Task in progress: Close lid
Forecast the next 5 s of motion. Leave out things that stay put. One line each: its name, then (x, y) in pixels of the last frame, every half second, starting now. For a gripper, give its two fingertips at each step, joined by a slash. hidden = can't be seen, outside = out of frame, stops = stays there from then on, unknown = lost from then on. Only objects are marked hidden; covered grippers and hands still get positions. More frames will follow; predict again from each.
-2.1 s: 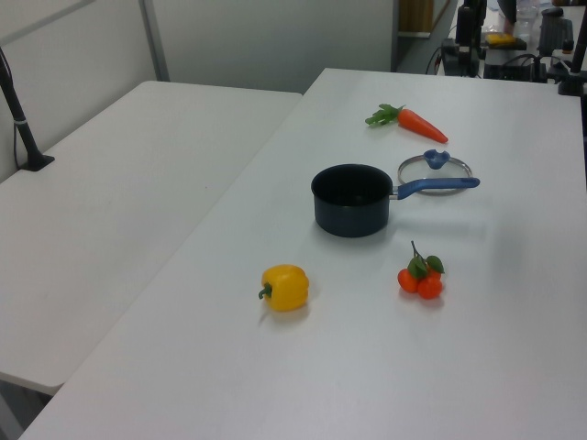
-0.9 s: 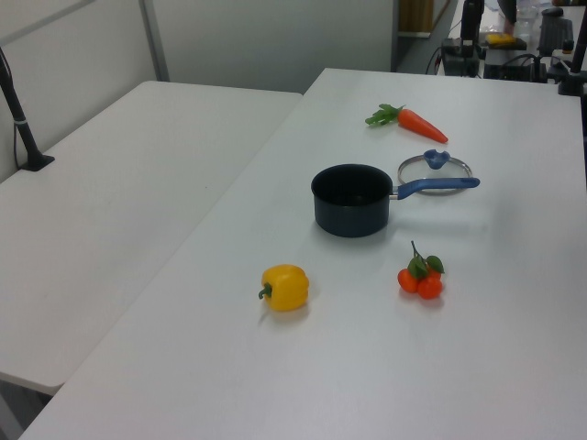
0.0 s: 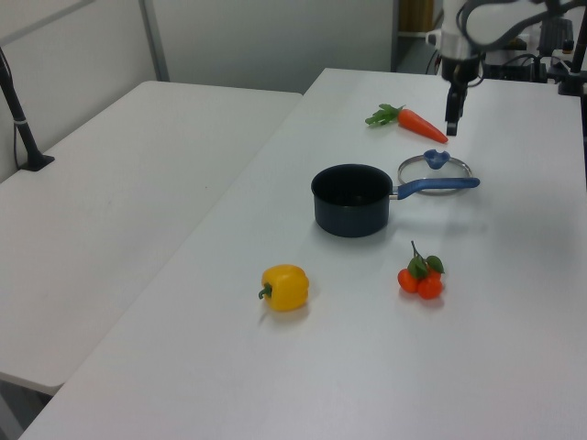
glass lid with blue knob: (435, 172) (435, 172) (435, 172) (435, 172) (435, 172) (433, 164) (421, 141) (394, 127) (374, 149) (358, 166) (354, 177)
gripper: (458, 116)/(452, 134) (446, 137)/(440, 155) (443, 146)/(438, 164) (440, 148)/(435, 165) (438, 152)/(435, 166) (438, 153)/(434, 165) (429, 117)/(422, 129) (397, 107)/(391, 120) (380, 127)/(376, 141) (360, 144)/(356, 158) (358, 155)/(355, 170)

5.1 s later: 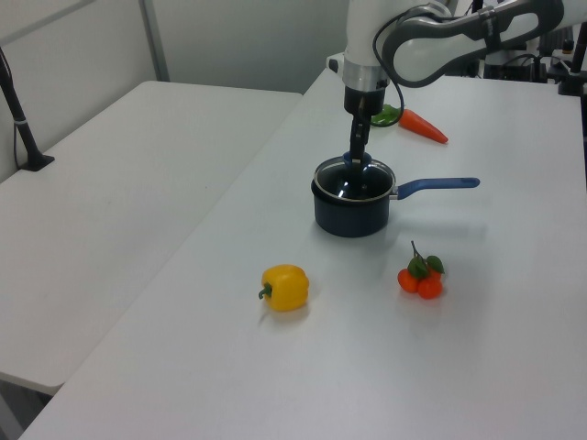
gripper: (359, 156)/(355, 170) (358, 157)/(355, 172) (357, 160)/(354, 174) (356, 160)/(353, 175) (354, 159)/(351, 173) (349, 161)/(345, 175) (349, 161)/(345, 175) (354, 162)/(350, 177) (354, 163)/(350, 177) (355, 157)/(351, 175) (368, 122)/(356, 142)

